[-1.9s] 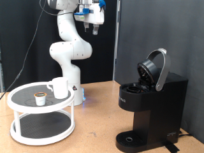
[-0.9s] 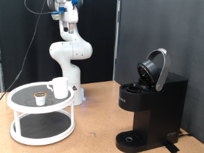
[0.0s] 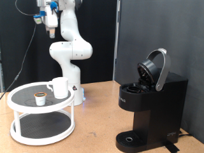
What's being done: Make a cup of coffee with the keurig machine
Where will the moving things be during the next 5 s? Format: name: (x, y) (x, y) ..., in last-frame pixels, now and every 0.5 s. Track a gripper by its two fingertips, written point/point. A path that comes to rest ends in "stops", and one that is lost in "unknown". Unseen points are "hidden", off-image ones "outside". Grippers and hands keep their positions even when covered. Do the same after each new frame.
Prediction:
white coffee pod with orange rim: (40, 99) (40, 99) (40, 99) (40, 99) (40, 99) (40, 99) (40, 99) (40, 99) (40, 99) (41, 96) (43, 90)
gripper: (49, 35)/(52, 37) (44, 36)/(46, 38) (41, 46)/(42, 49) (39, 61)/(40, 66) (40, 72)/(41, 78) (40, 80)/(41, 86) (37, 87)/(39, 93) (39, 93)/(40, 100) (39, 94)/(40, 100) (40, 95)/(40, 98) (40, 86)/(40, 90)

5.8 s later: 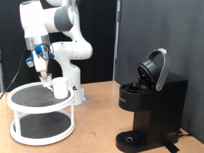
white coffee pod with orange rim: (46, 80) (61, 77) (75, 74) (93, 69) (106, 63) (123, 55) (130, 52) (130, 60) (131, 70) (132, 77) (132, 82)
gripper: (46, 77)/(45, 79) (61, 74)/(61, 76) (73, 71)/(73, 72) (93, 66)/(94, 67) (101, 63)/(103, 63) (120, 53)/(124, 53) (128, 49)/(133, 49) (126, 57)/(132, 57) (127, 70)/(133, 71) (128, 76)/(134, 77) (128, 80)/(134, 82)

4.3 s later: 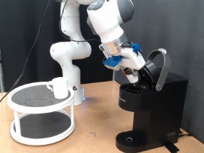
white coffee pod with orange rim: (132, 75) (132, 81) (132, 85) (133, 88) stops
gripper: (128, 73)/(134, 75) (129, 78)/(135, 80) (128, 82)/(134, 85) (127, 84)/(135, 88) (126, 78)/(137, 81) (122, 71)/(132, 73) (125, 59)/(133, 59) (121, 47)/(129, 46) (130, 41)/(139, 39) (145, 37)/(156, 35) (145, 35)/(158, 35)

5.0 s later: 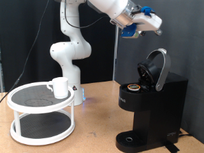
black Keurig lid with silver handle: (154, 69) (154, 69) (154, 69) (154, 69) (154, 69) (154, 69) (153, 69) (151, 70) (145, 73) (142, 77) (140, 82)
gripper: (145, 35)/(158, 35) (157, 36)/(171, 36) (164, 40)/(180, 42) (166, 43)/(181, 45) (168, 45)/(175, 46) (169, 48)/(169, 48) (165, 52)/(165, 52) (157, 48)/(157, 48) (143, 51)/(143, 51) (129, 60)/(129, 60) (122, 74)/(122, 74)

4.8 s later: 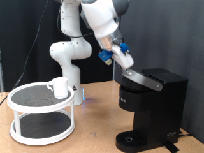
gripper: (124, 68)/(124, 68) (120, 85)/(120, 85) (120, 87)/(120, 87) (120, 79)/(120, 79) (121, 69)/(121, 69) (120, 67)/(120, 67) (115, 65)/(115, 65) (112, 65)/(112, 65) (101, 60)/(101, 60) (98, 60)/(98, 60) (87, 57)/(87, 57)

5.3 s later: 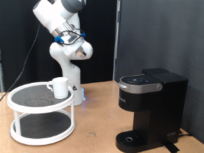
gripper: (85, 57)/(85, 57) (69, 55)/(69, 55) (61, 54)/(61, 54) (56, 55)/(56, 55) (53, 55)/(53, 55) (52, 60)/(52, 60) (50, 64)/(50, 64) (49, 68)/(47, 70) (51, 73)/(46, 79) (52, 78)/(48, 84) (53, 79)/(48, 85)

